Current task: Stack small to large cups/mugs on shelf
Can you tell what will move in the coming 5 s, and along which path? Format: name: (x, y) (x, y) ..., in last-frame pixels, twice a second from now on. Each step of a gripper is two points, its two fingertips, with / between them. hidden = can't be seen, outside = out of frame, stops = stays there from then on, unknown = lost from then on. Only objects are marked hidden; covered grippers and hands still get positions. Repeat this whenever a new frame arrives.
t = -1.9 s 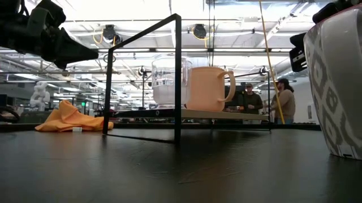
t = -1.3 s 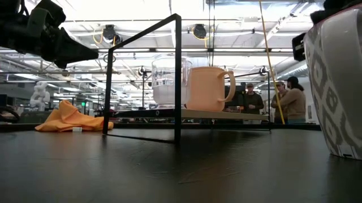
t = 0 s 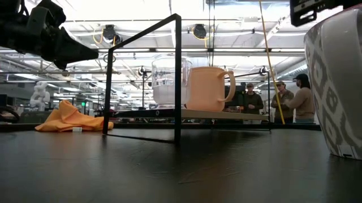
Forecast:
right gripper: (311, 0)/(317, 0) (320, 0)/(331, 0) (325, 0)/(343, 0) (326, 0)/(351, 0) (331, 1)/(359, 0) (340, 8)/(361, 2) (345, 20)/(361, 9) (343, 28)/(361, 19) (342, 37)/(361, 28) (350, 43)/(361, 34) (350, 44)/(361, 37)

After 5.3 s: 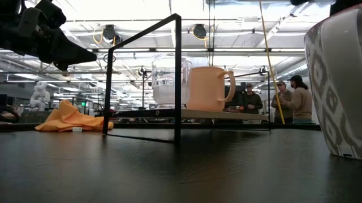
grey and white patterned mug: (343, 82) (343, 82) (345, 77) (348, 73) (351, 69) hidden hidden hidden (356, 54) (354, 58) (347, 68)
right gripper: (345, 42)/(361, 37) (351, 51)/(361, 48) (354, 55)/(361, 53) (358, 60)/(361, 58) (361, 65)/(361, 63) (361, 69)/(361, 68) (361, 73)/(361, 72) (355, 63)/(358, 62) (349, 52)/(354, 51) (336, 54)/(342, 53) (318, 62)/(324, 61)

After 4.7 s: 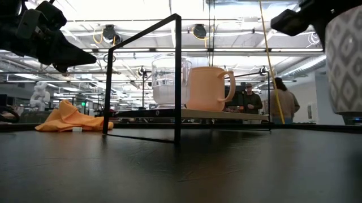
grey and white patterned mug: (352, 61) (343, 72) (341, 74) (334, 69) (310, 58) (286, 68) (268, 72) (257, 77) (245, 83) (242, 89) (240, 87)
right gripper: (330, 59)/(335, 58) (310, 64)/(316, 63) (305, 65)/(311, 63) (297, 62)/(303, 61) (282, 56)/(288, 55) (264, 64)/(269, 64) (252, 66)/(256, 67) (241, 71)/(246, 72) (231, 76)/(235, 77) (227, 81)/(231, 81) (226, 78)/(230, 79)

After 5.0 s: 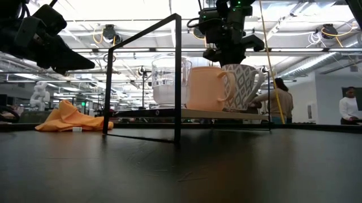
grey and white patterned mug: (240, 87) (238, 90) (237, 91) (236, 91) (234, 92) (234, 92) (236, 92) stops
right gripper: (226, 78)/(230, 79) (225, 82)/(228, 82) (225, 82)/(229, 83) (225, 83)/(229, 83) (225, 83)/(228, 84) (224, 84)/(228, 84) (224, 85)/(228, 86) (223, 87)/(228, 88) (222, 87)/(230, 88) (222, 86)/(232, 85) (222, 85)/(232, 85)

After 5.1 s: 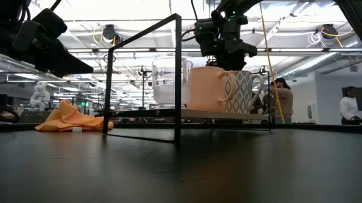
right gripper: (222, 85)/(232, 85) (220, 85)/(231, 85) (220, 79)/(231, 77) (222, 64)/(234, 60) (227, 47)/(240, 41) (229, 47)/(239, 42) (233, 46)/(239, 44) (235, 44)/(237, 44) (244, 36)/(246, 36) (260, 19)/(262, 19) (267, 18)/(269, 19)

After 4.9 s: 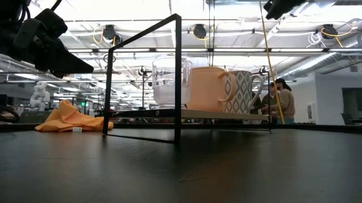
left gripper: (93, 68)/(92, 72) (94, 66)/(93, 70) (94, 64)/(94, 68) (97, 54)/(96, 58) (102, 43)/(101, 47) (109, 49)/(109, 52) (98, 43)/(98, 47) (87, 37)/(87, 41) (79, 34)/(78, 38) (78, 44)/(78, 48) (78, 49)/(78, 53)
right gripper: (266, 17)/(269, 18) (269, 20)/(270, 22) (271, 23)/(272, 25) (275, 42)/(276, 45) (279, 45)/(280, 49) (280, 42)/(281, 46) (286, 42)/(286, 46) (291, 42)/(292, 46) (295, 41)/(296, 45) (294, 35)/(295, 39) (294, 34)/(295, 38)

